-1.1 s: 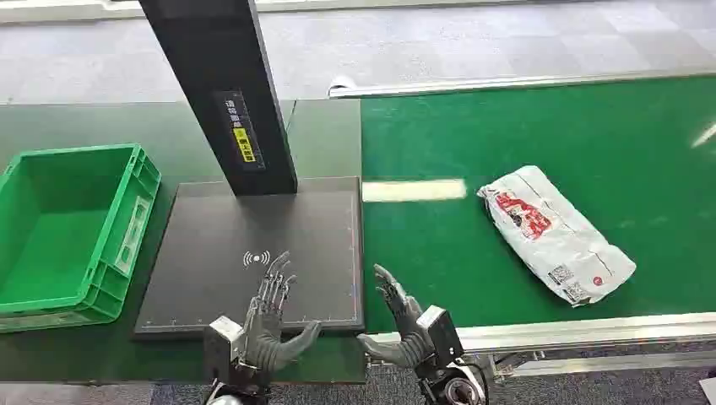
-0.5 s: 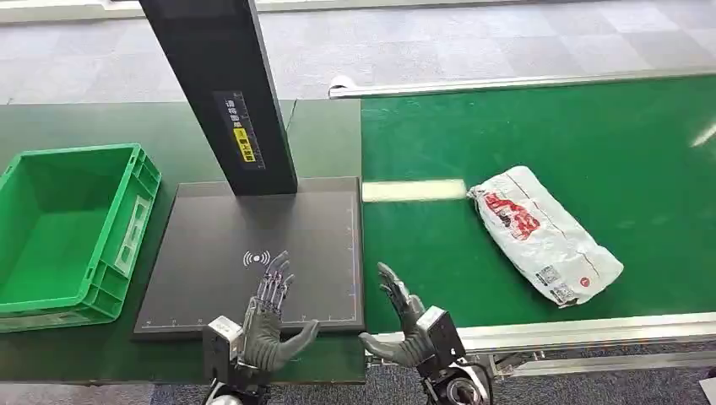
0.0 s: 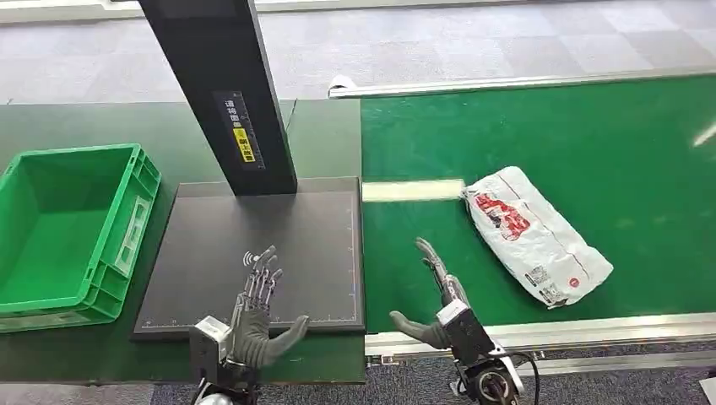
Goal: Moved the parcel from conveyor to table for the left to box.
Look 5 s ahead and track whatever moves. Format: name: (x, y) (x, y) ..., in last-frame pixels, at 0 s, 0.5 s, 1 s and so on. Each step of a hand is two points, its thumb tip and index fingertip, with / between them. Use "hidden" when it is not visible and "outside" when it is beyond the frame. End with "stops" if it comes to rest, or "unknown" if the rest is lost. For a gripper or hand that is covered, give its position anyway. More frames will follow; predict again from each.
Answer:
white parcel bag with red print: (536, 236) (527, 237) (518, 238) (509, 238) (497, 237) (481, 237) (484, 234) (483, 199) (420, 206) (323, 254) (287, 276)
left robot hand: (305, 318)/(273, 247) (302, 315)/(270, 245) (301, 313)/(267, 242) (311, 313)/(280, 240) (317, 312)/(288, 239) (315, 311)/(286, 240) (310, 311)/(278, 240) (282, 296)/(241, 231) (260, 279)/(214, 218) (253, 265)/(206, 208) (253, 261)/(206, 204)
right robot hand: (393, 313)/(418, 238) (431, 298)/(467, 227) (514, 286)/(549, 232) (526, 283)/(560, 238) (511, 279)/(540, 241) (490, 275)/(506, 247) (491, 265)/(507, 245) (499, 243)/(513, 220) (448, 254)/(455, 226) (362, 288)/(359, 257) (339, 299)/(341, 248)
human hand: outside outside (710, 293)/(680, 281) (712, 324)/(681, 313) (713, 358)/(693, 346) outside outside outside outside outside outside

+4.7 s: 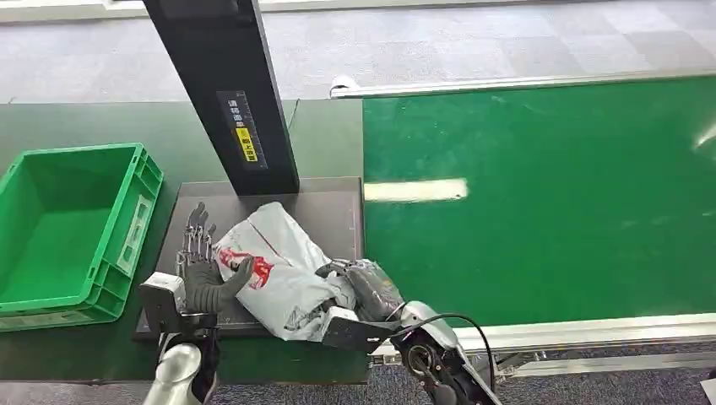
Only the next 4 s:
white parcel bag with red print: (284, 273) (289, 278) (289, 280) (285, 282) (277, 288) (222, 235) (125, 157) (31, 153) (40, 188)
plain white parcel bag: hidden hidden hidden (712, 173) (709, 178) (706, 185) (703, 192) (699, 199) (696, 206)
left robot hand: (249, 260)/(202, 204) (255, 262)/(208, 204) (279, 290)/(266, 222) (299, 312)/(317, 248) (296, 300)/(306, 266) (238, 234)/(242, 213) (144, 139)/(142, 122) (54, 125)/(47, 107) (34, 151)/(25, 126)
right robot hand: (328, 302)/(321, 270) (347, 297)/(355, 233) (402, 290)/(429, 213) (452, 288)/(495, 210) (462, 293)/(508, 216) (467, 301)/(514, 226) (469, 305)/(517, 232) (471, 308)/(522, 234) (471, 309)/(524, 235)

